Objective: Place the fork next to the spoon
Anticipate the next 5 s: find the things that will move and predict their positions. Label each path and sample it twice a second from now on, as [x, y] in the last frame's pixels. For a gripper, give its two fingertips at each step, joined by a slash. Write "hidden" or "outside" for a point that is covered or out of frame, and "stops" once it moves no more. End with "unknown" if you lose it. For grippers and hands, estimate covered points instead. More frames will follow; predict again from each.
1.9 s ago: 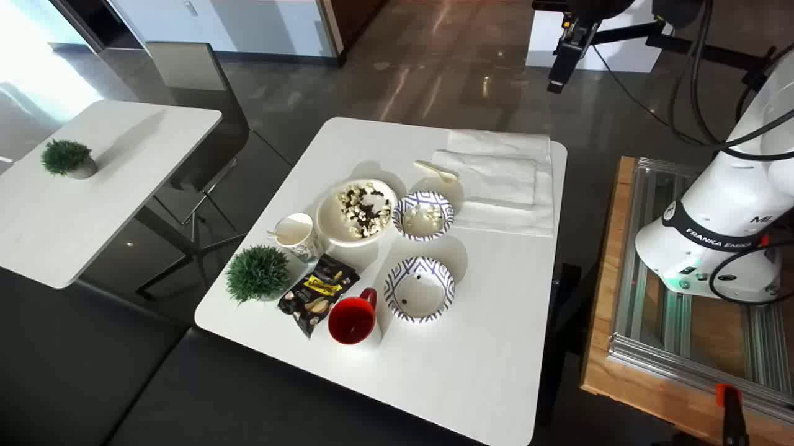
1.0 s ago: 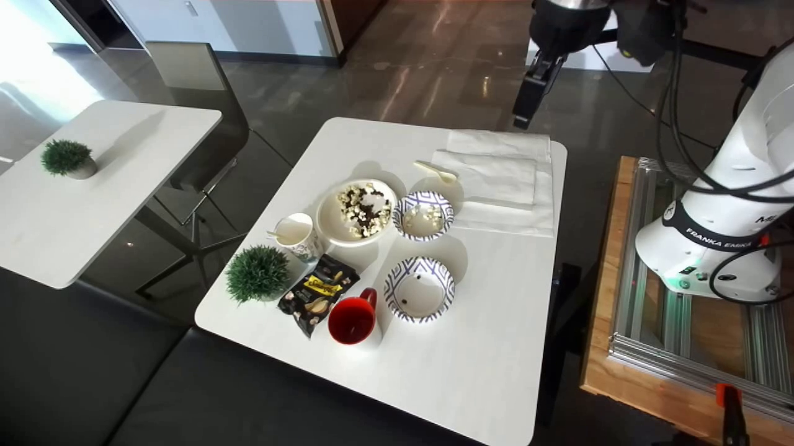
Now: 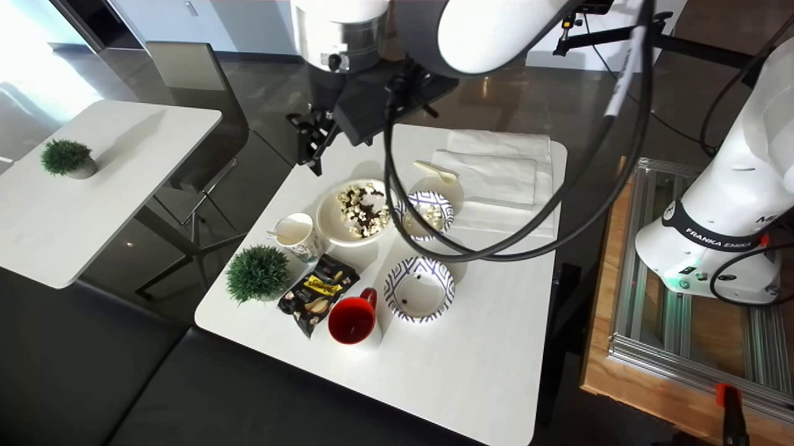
gripper: [364, 141]/[317, 167] [334, 158]/[282, 180] [328, 160]/[276, 182] [318, 185]/[266, 203] [288, 214]/[237, 222] [286, 217]/[241, 218] [291, 220]/[251, 220] [295, 225]/[261, 224] [295, 231]/[265, 230] stops

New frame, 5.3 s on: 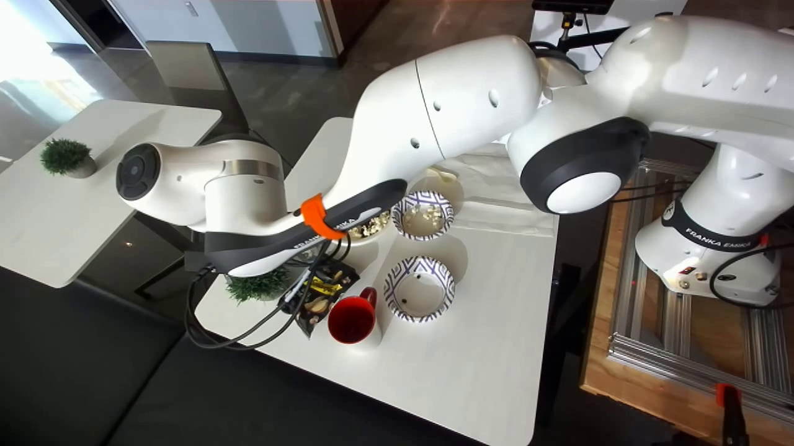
cream plastic fork: hidden hidden hidden hidden hidden hidden hidden [288, 170] [315, 145] [367, 147] [412, 159]
patterned paper cup: [299, 238] [299, 238] [299, 238] [298, 236] [295, 230] [287, 220] [284, 217] stops
gripper: [286, 233]/[266, 232] [281, 231]/[271, 230] [276, 229]/[274, 229] [276, 228]/[275, 228] [274, 223]/[273, 223] [271, 212]/[270, 212] [258, 197]/[256, 197] [252, 174]/[250, 174] [302, 139]/[300, 139] [351, 126]/[349, 127] [398, 151]/[397, 152]

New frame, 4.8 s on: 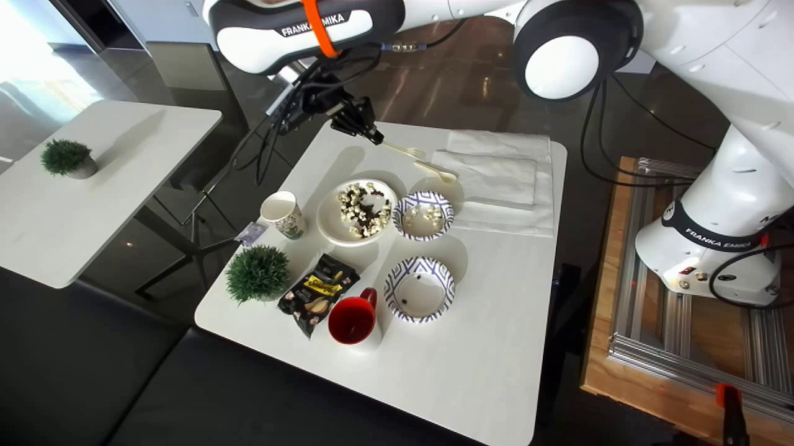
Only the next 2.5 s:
cream plastic fork: [398, 149] [431, 172] [435, 175] [435, 180] stops
gripper: [382, 140]/[381, 140] [411, 163]/[410, 164] [417, 166]/[417, 166] [412, 160]/[406, 163] [379, 118]/[357, 125] [355, 80]/[316, 93]

